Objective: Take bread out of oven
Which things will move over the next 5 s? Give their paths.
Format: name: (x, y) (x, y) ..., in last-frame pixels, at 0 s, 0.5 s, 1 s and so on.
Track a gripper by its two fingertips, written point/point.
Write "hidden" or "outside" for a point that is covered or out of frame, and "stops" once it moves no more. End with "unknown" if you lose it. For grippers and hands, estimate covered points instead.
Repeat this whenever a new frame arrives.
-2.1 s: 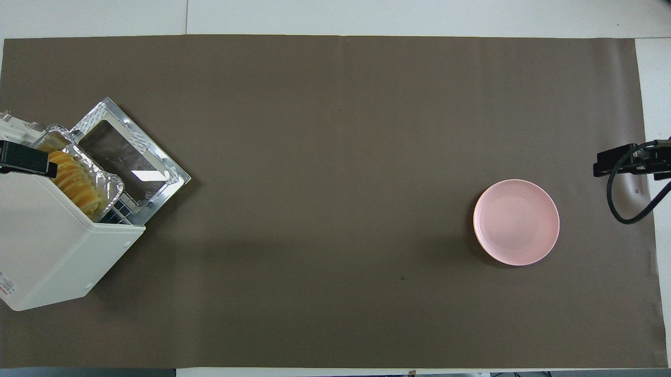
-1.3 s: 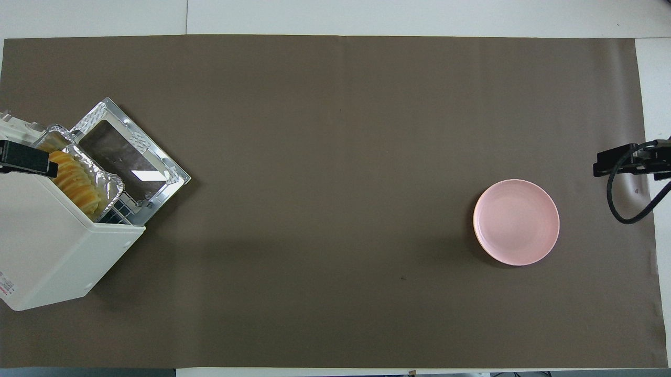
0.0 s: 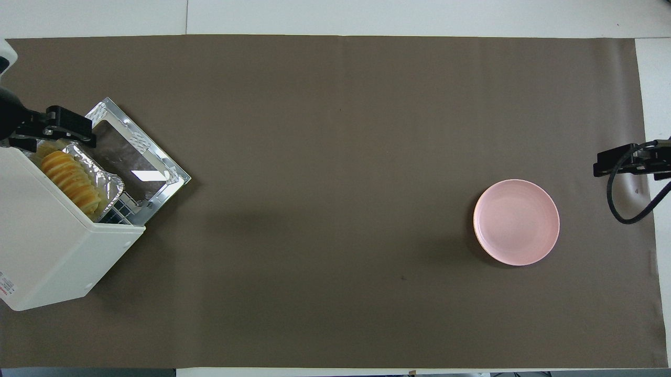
aluminium foil tray: (74, 175) (74, 175) (74, 175) (74, 175) (74, 175) (74, 175) (82, 174) (88, 165) (97, 148) (191, 130) (277, 139)
golden ridged bread roll: (71, 181) (71, 181) (71, 181) (71, 181) (71, 181) (71, 181) (77, 180) (82, 168) (93, 147) (189, 126) (275, 135)
robot's left gripper: (92, 138)/(36, 143) (105, 100)/(54, 112) (114, 103)/(68, 121) (105, 129)/(64, 150) (111, 141)/(76, 166) (124, 140)/(91, 165) (120, 147)/(101, 162) (104, 151)/(103, 151) (131, 124)/(130, 124) (232, 101)/(232, 101) (308, 124)/(307, 125)

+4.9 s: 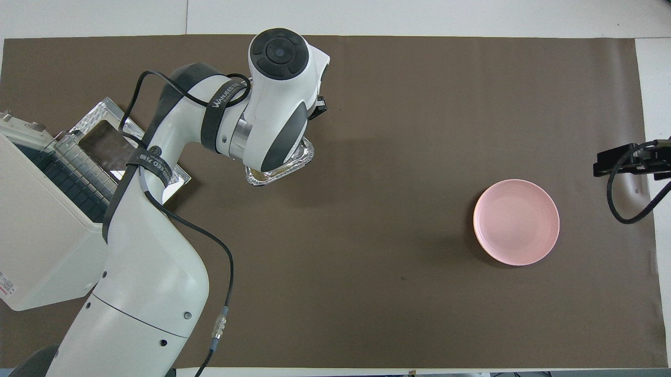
aluminium foil tray: (274, 138) (295, 143) (325, 148) (338, 166) (339, 183) (341, 188) stops
golden ridged bread roll: (272, 134) (292, 139) (324, 144) (337, 163) (338, 178) (338, 184) stops
robot's left gripper: (303, 122)/(302, 123) (318, 131)/(317, 131) (354, 148)/(353, 148) (364, 177)/(363, 177) (363, 187)/(363, 187) (369, 187)/(360, 186) (387, 177)/(350, 176) (363, 137)/(322, 143) (306, 121)/(258, 123) (190, 114)/(133, 116) (67, 146)/(2, 149)
robot's right gripper: (656, 172)/(599, 169) (656, 172)/(599, 169) (656, 172)/(599, 169) (656, 172)/(599, 169) (656, 172)/(599, 169) (649, 172)/(592, 171) (600, 150)/(546, 154) (559, 130)/(510, 134) (518, 136)/(471, 139) (458, 152)/(413, 155) (396, 169)/(356, 169)

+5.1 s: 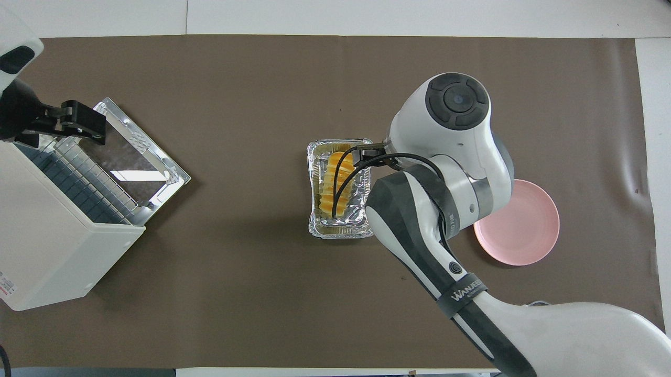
aluminium foil tray: (342, 188) (342, 188) (341, 188) (331, 180) (348, 142) (383, 100) (444, 95) (492, 103) (495, 116) (500, 125) (506, 129)
golden ridged bread roll: (338, 184) (338, 184) (337, 184) (329, 174) (344, 137) (377, 97) (435, 93) (481, 101) (485, 113) (489, 123) (496, 127)
robot's left gripper: (56, 150)/outside (22, 170)/outside (42, 179)/outside (49, 179)/outside (50, 173)/outside (74, 157)/(13, 158) (80, 161)/(19, 162) stops
robot's right gripper: (393, 172)/(353, 171) (392, 192)/(358, 191) (374, 192)/(360, 191) (358, 183)/(357, 183) (403, 130)/(402, 130) (401, 107)/(400, 107) (489, 96)/(488, 96) (518, 109)/(518, 109) (516, 122)/(515, 122) (527, 128)/(527, 128) (538, 123)/(520, 124)

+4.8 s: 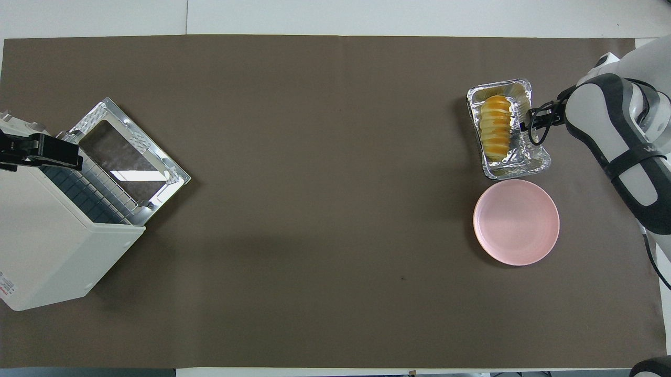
golden ridged bread roll: (496, 127) (496, 127) (496, 127) (497, 127) (499, 125) (517, 137) (526, 179) (526, 219) (529, 224) (524, 222) (517, 221)
robot's right gripper: (531, 127)/(523, 127) (549, 111)/(515, 116) (523, 112)/(487, 115) (520, 119)/(487, 122) (501, 120)/(495, 121) (524, 119)/(519, 119) (534, 176)/(530, 176) (523, 216)/(520, 216) (536, 217)/(531, 217) (527, 214)/(520, 215) (550, 205)/(514, 206)

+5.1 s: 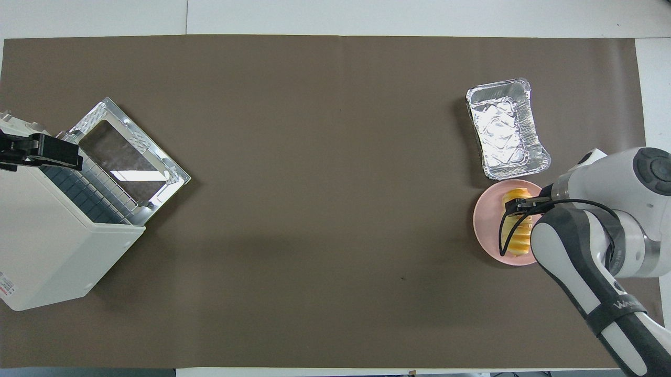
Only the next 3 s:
robot's right gripper: (561, 195)/(520, 197) (596, 165)/(548, 168) (638, 155)/(583, 156) (657, 158)/(599, 158) (653, 171)/(595, 170) (668, 175)/(610, 172) (667, 175)/(609, 172)

